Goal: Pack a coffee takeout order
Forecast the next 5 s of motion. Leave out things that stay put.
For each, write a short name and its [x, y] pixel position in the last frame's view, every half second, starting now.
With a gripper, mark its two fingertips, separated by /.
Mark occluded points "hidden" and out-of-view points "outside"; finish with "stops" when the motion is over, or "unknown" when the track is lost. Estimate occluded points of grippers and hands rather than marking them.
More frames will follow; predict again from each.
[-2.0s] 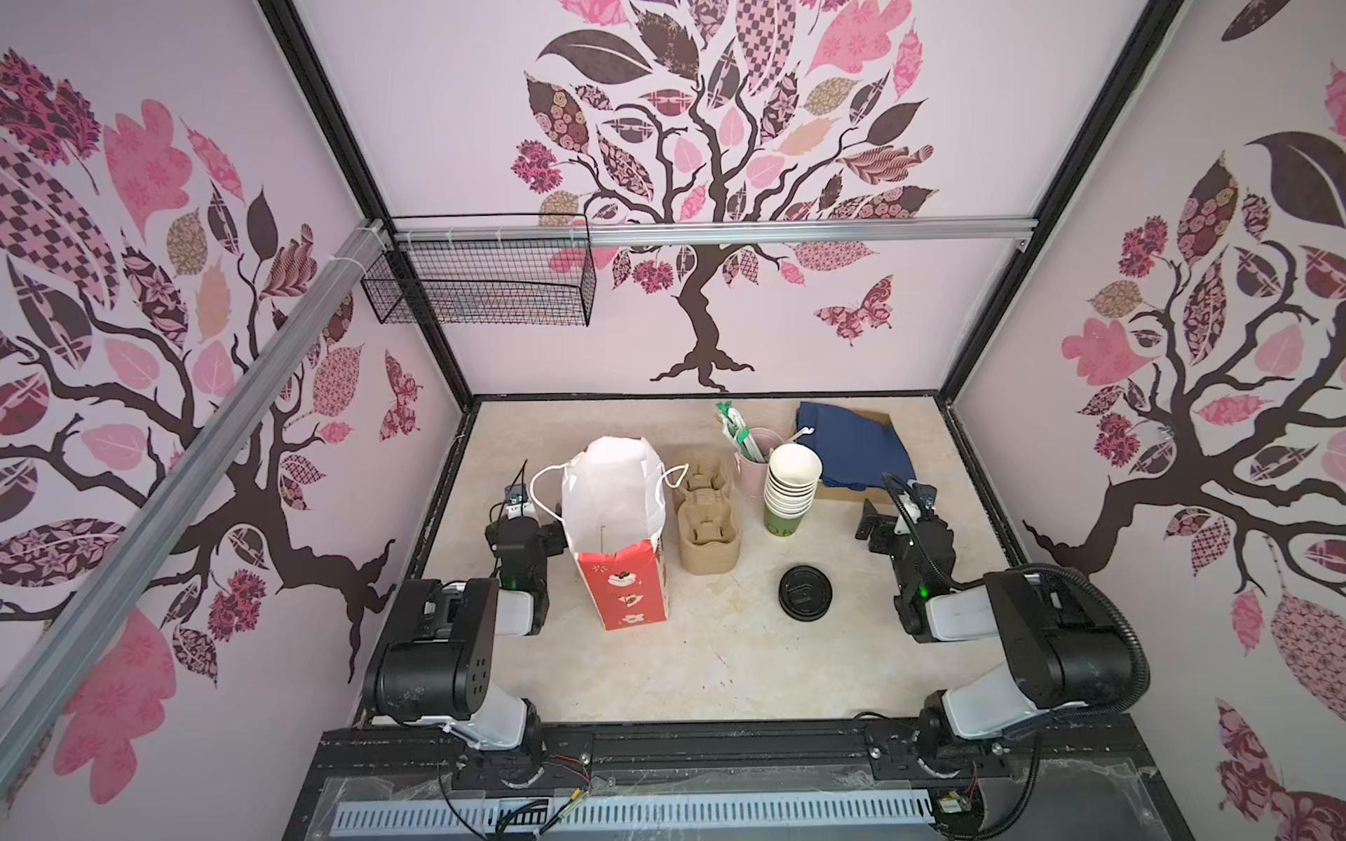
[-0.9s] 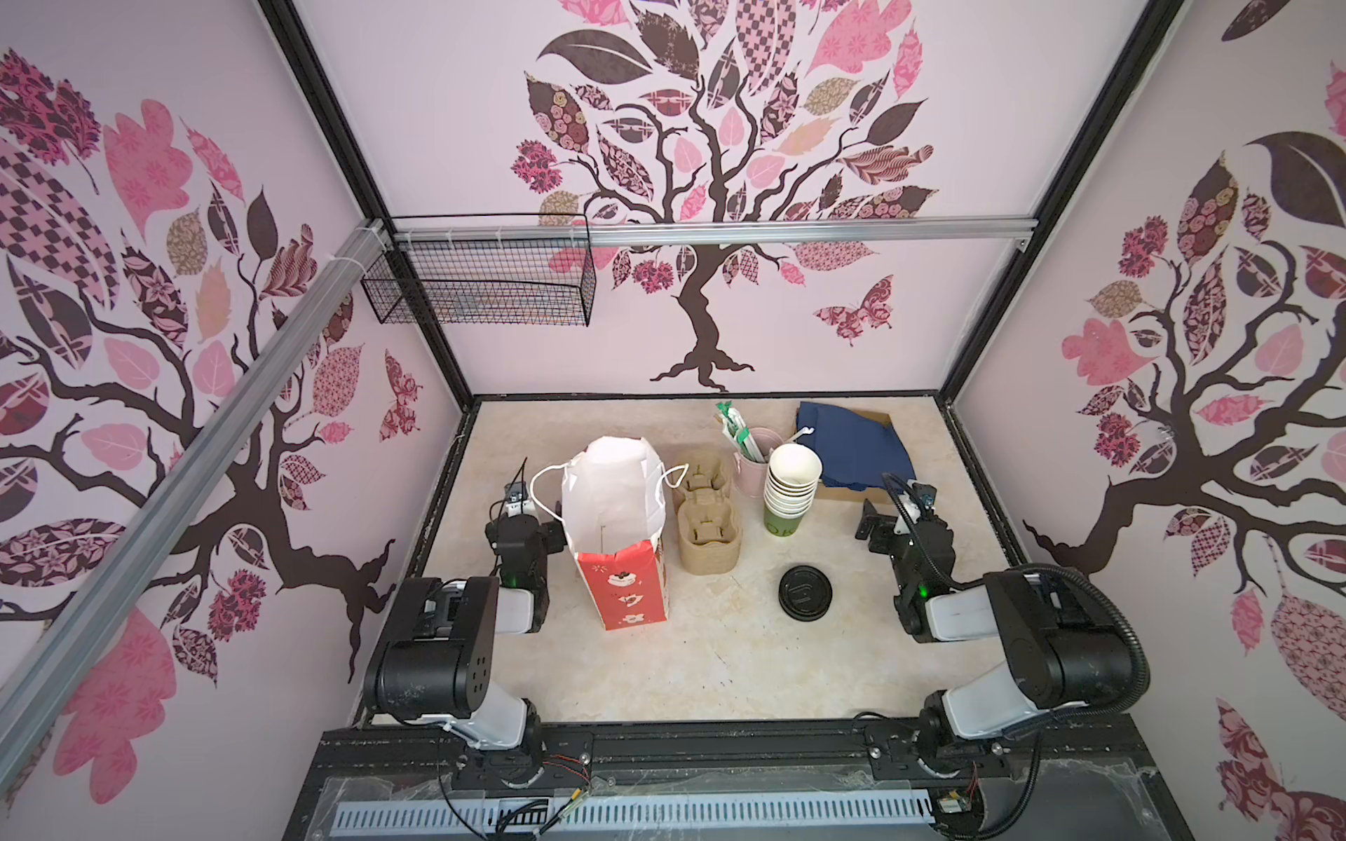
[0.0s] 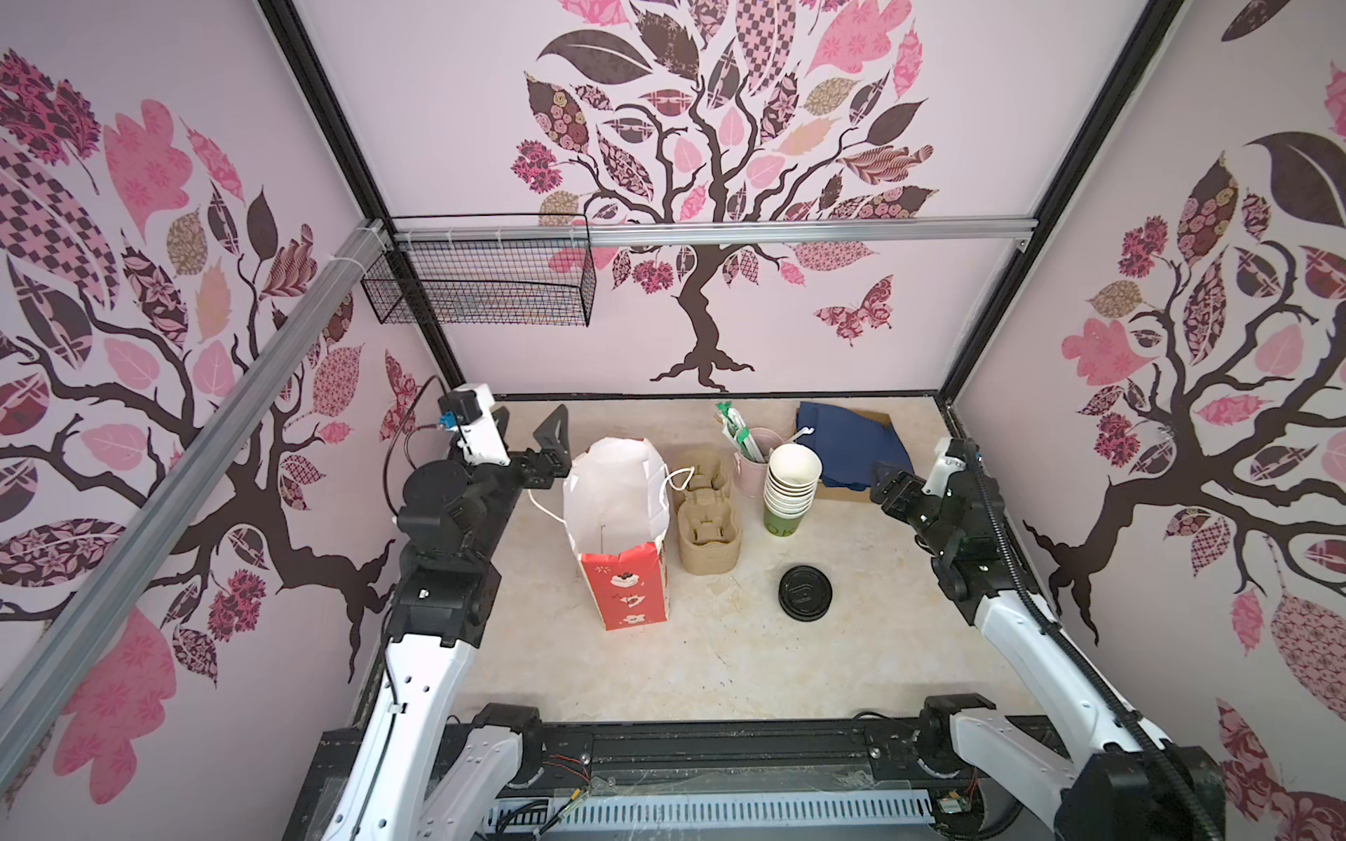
brown paper cup: [791, 477] [791, 477] [791, 477] [790, 474] [789, 471] [789, 471] [792, 460] [807, 430] [761, 512] [755, 594] [749, 624]
robot's left gripper: [511, 409]/[567, 409] [711, 450]/[755, 497] [715, 456]/[761, 494] [711, 449]/[759, 487] [708, 449]/[756, 487] [710, 450]/[758, 488] [710, 450]/[758, 488] [706, 448]/[756, 484] [655, 454]/[712, 487] [590, 587]/[639, 601] [553, 626]/[592, 618]
robot's right gripper: [876, 463]/[907, 476] [831, 440]/[859, 450] [815, 438]/[834, 442] [814, 452]/[821, 453] [815, 453]/[816, 453] [813, 453]/[814, 453] [816, 447]/[817, 447] [842, 410]/[843, 410] [781, 496]/[781, 496] [764, 599]/[764, 599] [768, 602]/[769, 602]

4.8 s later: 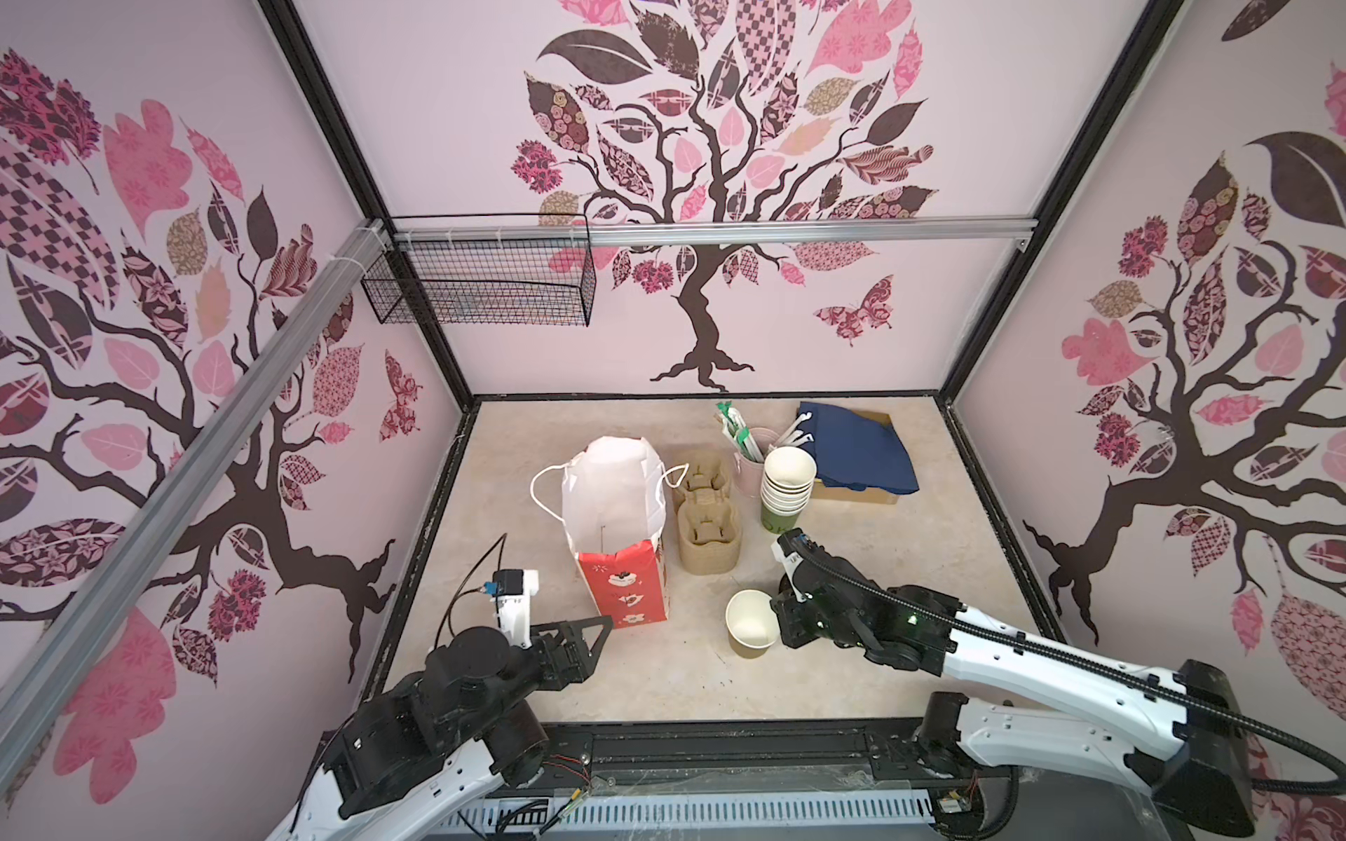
black cup lid: [803, 593] hidden hidden [803, 593] [803, 593] [803, 593] [805, 590] [805, 587] [805, 578] [804, 568] [796, 565]
robot's left gripper: [570, 626]/[612, 623] [551, 625]/[591, 614] [556, 622]/[600, 616] [670, 634]/[701, 661] [694, 625]/[732, 645] [688, 603]/[729, 623] [686, 600]/[728, 620] [685, 599]/[728, 619] [683, 596]/[726, 616] [688, 593]/[732, 618] [720, 588]/[765, 588]
robot's right gripper: [768, 601]/[769, 600] [764, 601]/[765, 601] [758, 608]/[774, 602] [783, 581]/[811, 575] [817, 585]/[849, 589] [819, 585]/[840, 586] [819, 575]/[830, 575] [822, 577]/[828, 577] [824, 572]/[830, 572] [831, 573]/[836, 573] [809, 557]/[815, 556]

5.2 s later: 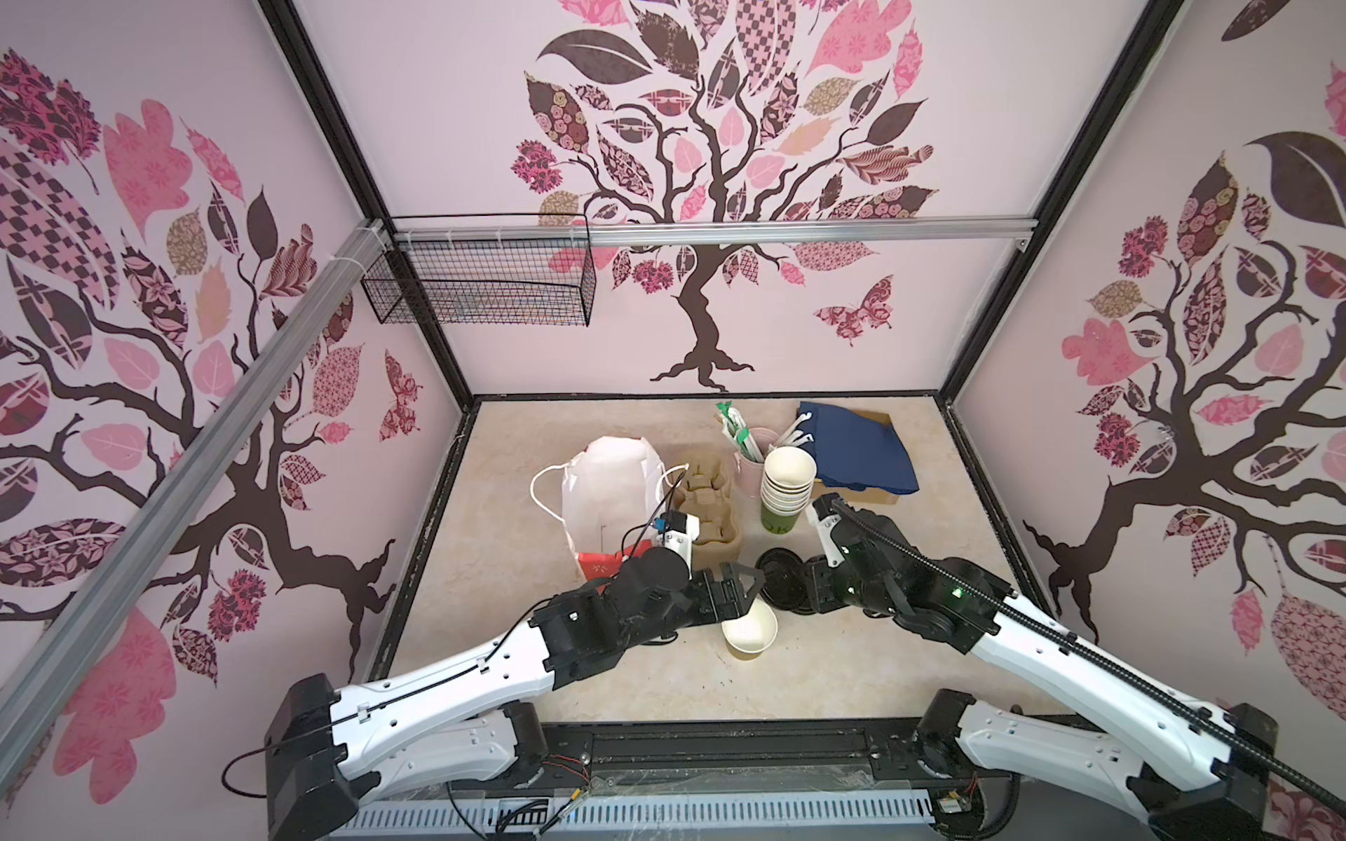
black cup lid: [782, 576] [759, 591] [753, 584] [752, 584] [752, 584] [751, 584] [740, 591] [738, 591] [742, 591] [740, 583] [737, 576]
robot's left gripper: [720, 587]/[763, 578] [730, 588]/[762, 576] [735, 588]/[758, 578] [738, 587]/[754, 579] [740, 586]/[752, 581] stops
robot's right gripper: [795, 568]/[800, 566] [768, 579]/[772, 577] [762, 573]/[767, 571] [761, 573]/[766, 571] [761, 572]/[768, 569] [772, 561]/[800, 549] [768, 614]/[787, 584] [749, 631]/[765, 594] [744, 618]/[758, 590] [745, 604]/[756, 587] [745, 601]/[751, 592]

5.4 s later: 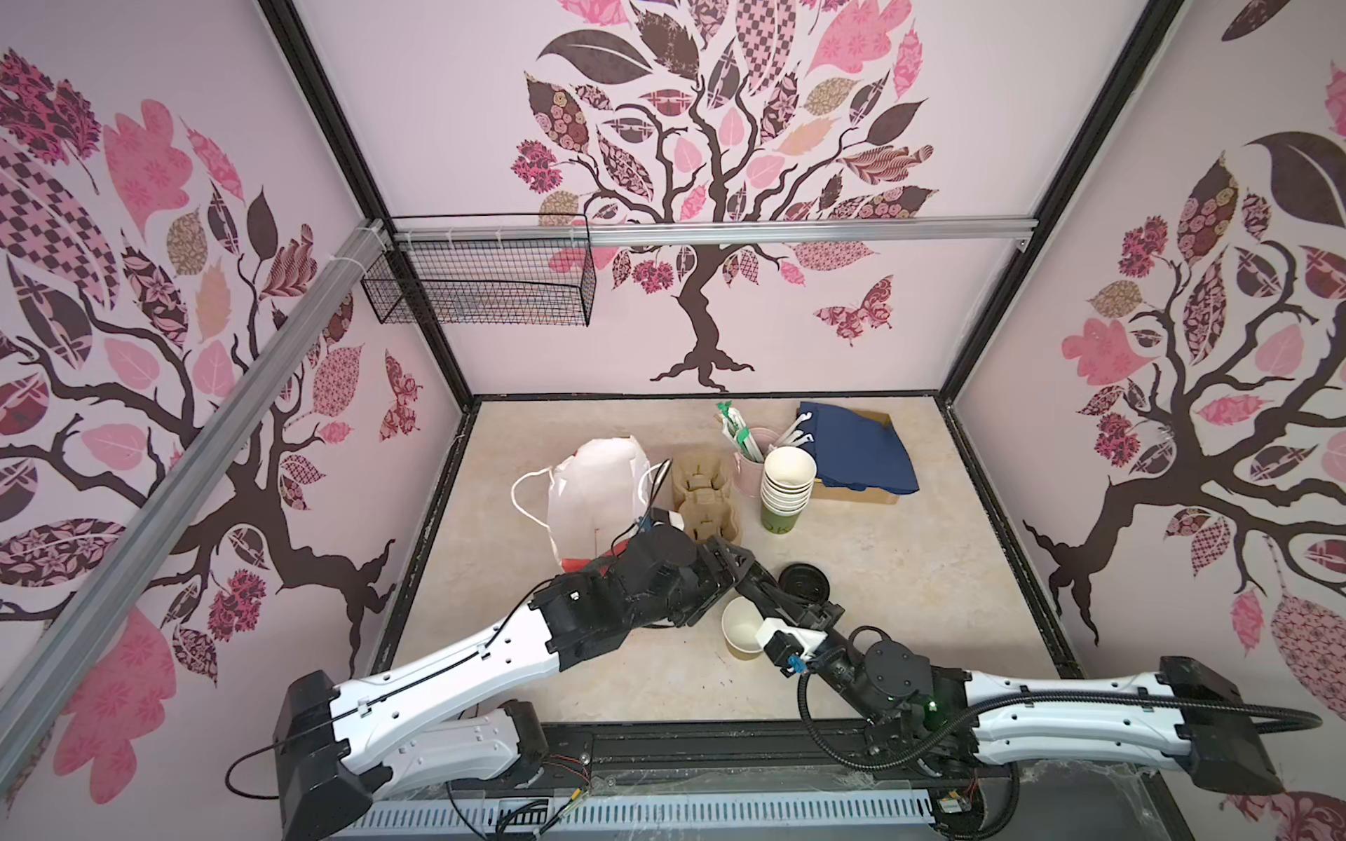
black cup lid: [734, 570] [787, 565] [784, 568] [766, 596] [757, 601] [748, 608] stops
robot's left gripper: [723, 586]/[753, 557] [723, 500]/[769, 512] [722, 538]/[750, 594] [732, 571]/[738, 630] [737, 567]/[742, 628] [742, 586]/[741, 647] [744, 586]/[741, 644] [743, 588]/[740, 640] stops
robot's right gripper: [756, 596]/[764, 586] [792, 573]/[801, 565] [778, 577]/[784, 572] [757, 608]/[761, 603] [752, 611]/[755, 607] [743, 622]/[745, 617] [738, 624]/[740, 620] [737, 623]/[739, 619] [735, 628]/[742, 615] [752, 616]/[780, 589] [829, 567]/[880, 565]

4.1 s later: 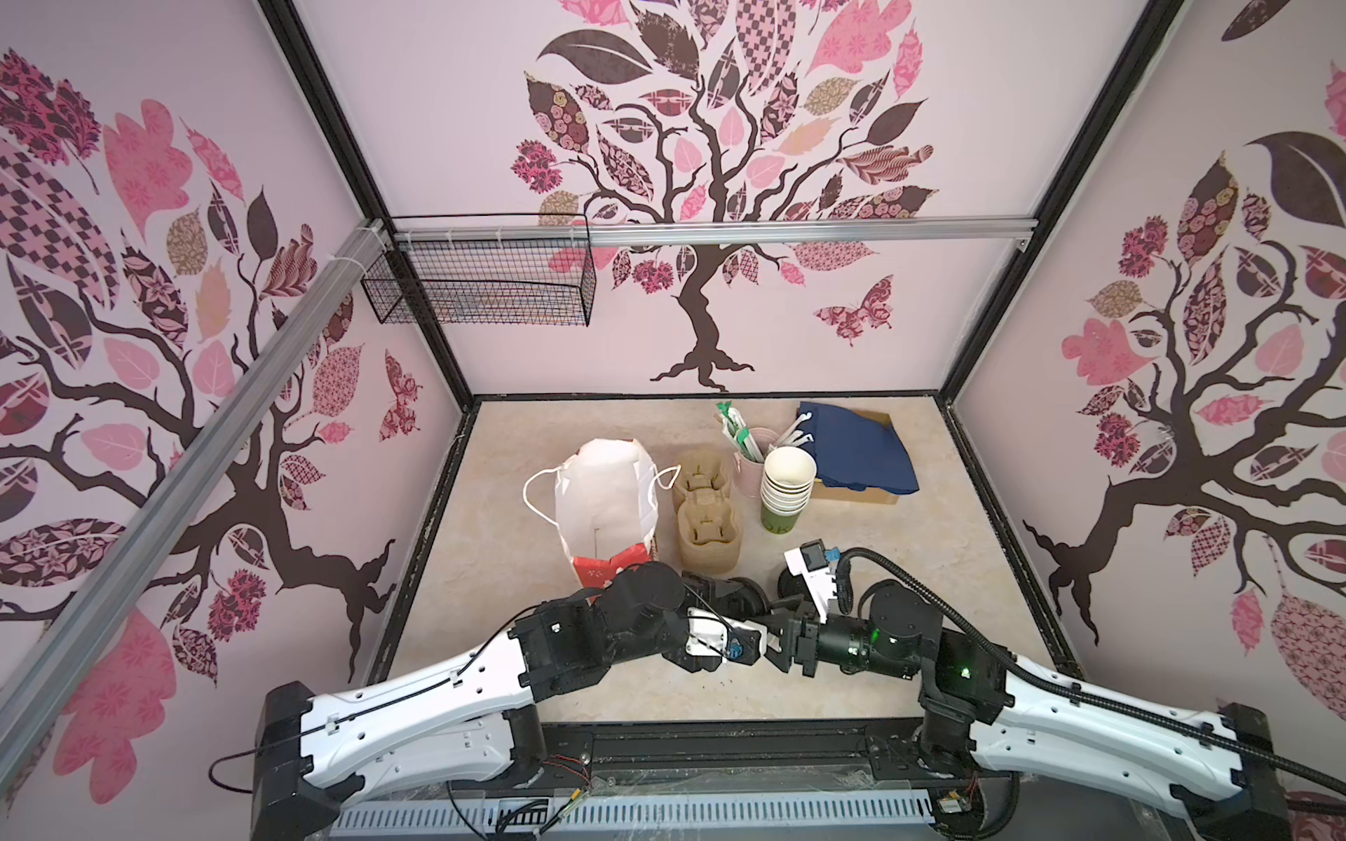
robot's right gripper: [734, 627]/[744, 610] [774, 599]/[807, 578] [828, 567]/[881, 566] [850, 565]/[903, 566] [852, 565]/[905, 566] [852, 565]/[905, 566] [851, 566]/[904, 566] [849, 567]/[901, 567] [849, 568]/[901, 568] [848, 577]/[898, 579] [861, 589]/[908, 604]

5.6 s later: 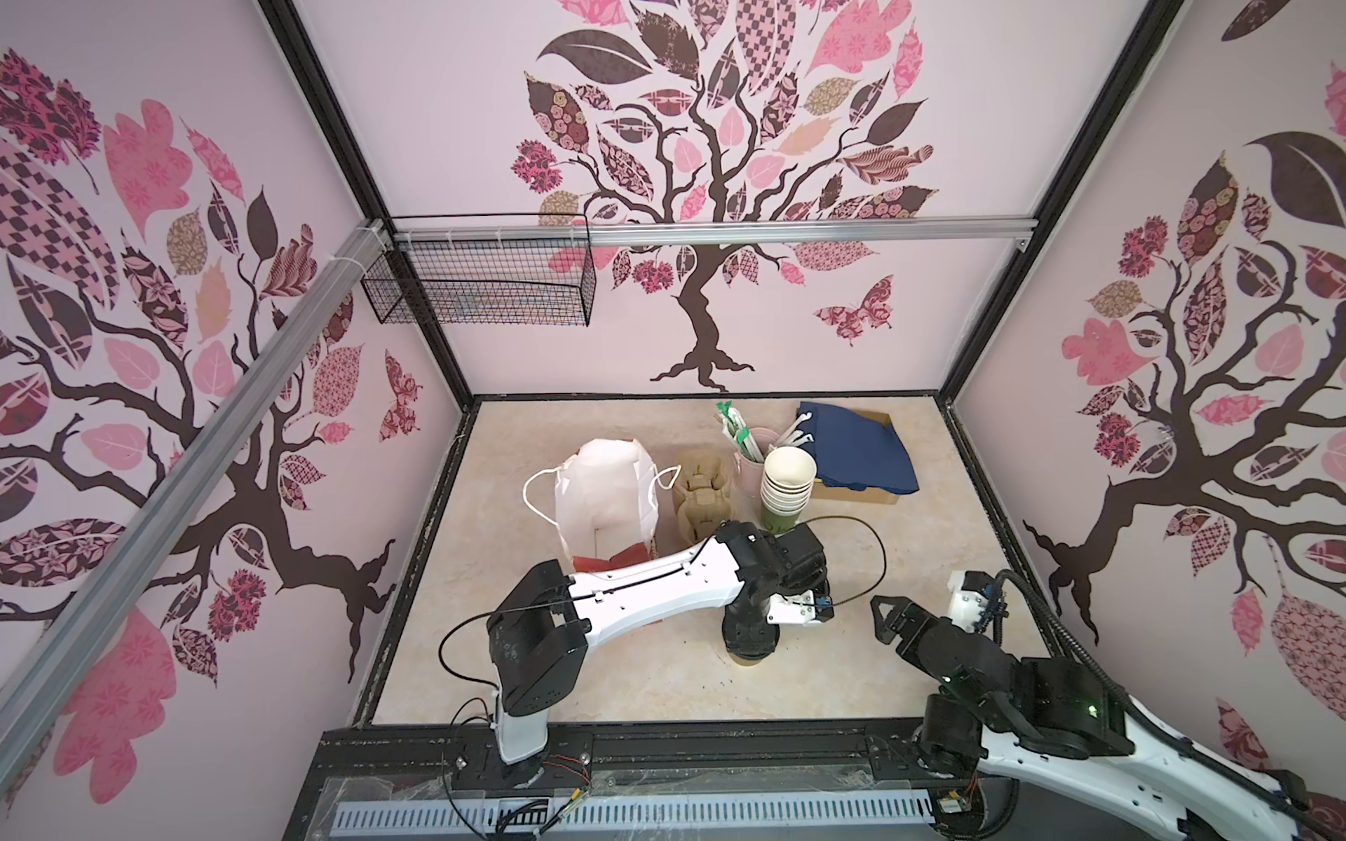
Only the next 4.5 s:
robot's left gripper: [748, 607]/[750, 647] [754, 599]/[758, 646] [756, 598]/[761, 645] [754, 602]/[759, 647] [754, 603]/[759, 647] [754, 603]/[759, 646] [754, 603]/[760, 646] [754, 603]/[760, 647] [757, 602]/[765, 651] [766, 576]/[780, 626]
robot's right gripper: [869, 599]/[909, 623] [862, 601]/[901, 624] [856, 603]/[896, 624] [842, 606]/[876, 623] [805, 631]/[829, 646] [779, 631]/[799, 647] stops

